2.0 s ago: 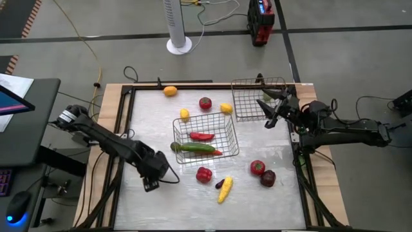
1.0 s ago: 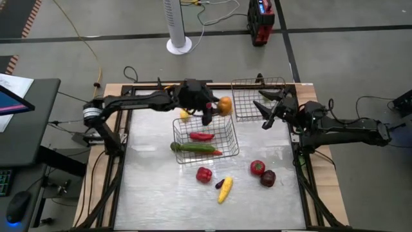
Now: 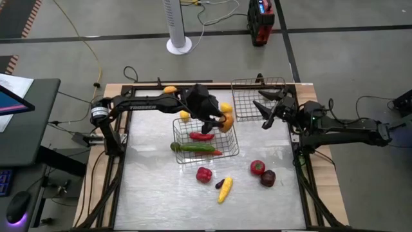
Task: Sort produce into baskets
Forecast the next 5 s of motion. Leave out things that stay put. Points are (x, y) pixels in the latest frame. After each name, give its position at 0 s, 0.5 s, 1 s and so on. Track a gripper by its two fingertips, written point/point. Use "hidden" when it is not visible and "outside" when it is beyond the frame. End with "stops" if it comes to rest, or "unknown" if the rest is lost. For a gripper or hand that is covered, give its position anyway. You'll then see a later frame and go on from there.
orange-brown potato: (226, 122) (218, 132) (219, 140) stops
green cucumber: (198, 148) (198, 148) (198, 153) (202, 155) stops
robot's left gripper: (223, 118)/(223, 125) (214, 127)/(214, 136) (211, 131)/(210, 143) (206, 140)/(205, 154) (203, 163)/(201, 177) (211, 174)/(209, 188) (207, 177)/(202, 190) (206, 175)/(202, 186) (210, 176)/(205, 187) (216, 175)/(211, 185) (212, 174)/(206, 183)

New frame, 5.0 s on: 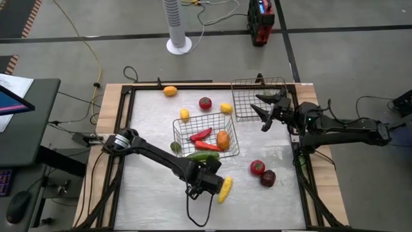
robot's left gripper: (212, 174)/(206, 183) (211, 171)/(205, 181) (210, 169)/(202, 179) (212, 173)/(206, 180) (217, 161)/(212, 170) (208, 137)/(205, 147) (211, 135)/(207, 149) (231, 166)/(222, 179) (229, 179)/(219, 190) (229, 186)/(218, 195) (232, 193)/(219, 199)

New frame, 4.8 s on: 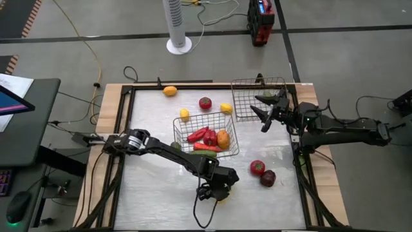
yellow corn cob: (225, 189) (225, 189) (221, 187) (220, 186) (221, 182) (218, 152) (218, 145) stops
robot's left gripper: (230, 190)/(218, 197) (226, 190)/(215, 197) (223, 181)/(211, 188) (221, 176)/(216, 180) (223, 174)/(218, 178) (217, 137)/(216, 145) (220, 138)/(216, 150) (218, 170)/(211, 179) (213, 169)/(206, 177) (214, 175)/(208, 182) (211, 174)/(205, 181)

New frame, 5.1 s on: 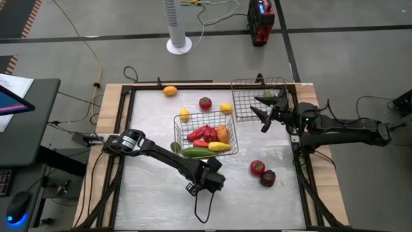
robot's left gripper: (211, 173)/(205, 180) (211, 173)/(206, 179) (208, 177)/(207, 178) (212, 172)/(211, 173) (209, 133)/(210, 135) (206, 128)/(205, 137) (187, 126)/(187, 137) (165, 130)/(168, 141) (172, 141)/(174, 151) (176, 140)/(178, 153) (175, 142)/(176, 151)
robot's right gripper: (250, 107)/(255, 97) (250, 107)/(255, 97) (250, 107)/(255, 97) (250, 107)/(255, 97) (250, 107)/(255, 97) (250, 107)/(255, 97) (250, 108)/(255, 98) (251, 104)/(256, 95) (254, 97)/(260, 88) stops

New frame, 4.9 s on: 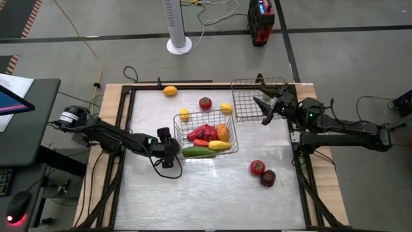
green lime: (176, 147) hidden hidden (180, 150) (205, 125) (215, 113) (225, 101) (235, 96) (245, 107) (251, 116) (251, 116)
robot's left gripper: (176, 142)/(177, 152) (175, 143)/(176, 151) (173, 143)/(174, 150) (180, 145)/(179, 154) (203, 121)/(205, 131) (207, 120)/(207, 130) (212, 97)/(213, 105) (236, 87)/(239, 94) (238, 90)/(241, 101) (213, 100)/(215, 112) (180, 105)/(182, 118)
robot's right gripper: (254, 97)/(259, 88) (254, 97)/(259, 88) (253, 97)/(259, 88) (251, 98)/(257, 88) (240, 100)/(245, 91) (228, 106)/(233, 95) (234, 106)/(237, 95) (242, 103)/(246, 91) (242, 102)/(246, 91) (239, 113)/(242, 102) (235, 133)/(239, 123)

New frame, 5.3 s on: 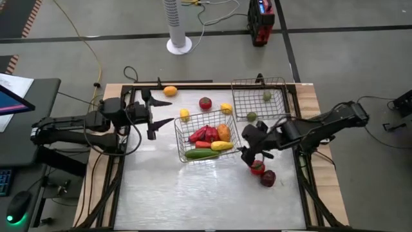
round red fruit: (257, 168) (257, 168) (257, 168) hidden hidden (252, 106) (252, 103) (260, 105) (260, 107) (259, 103) (259, 103)
robot's right gripper: (237, 149)/(243, 138) (249, 168)/(259, 154) (256, 175)/(263, 161) (258, 168)/(265, 155) (257, 142)/(267, 132) (247, 111)/(260, 102) (250, 112)/(263, 103) (252, 159)/(263, 147) (265, 187)/(274, 172) (268, 184)/(275, 170) (262, 144)/(273, 134)

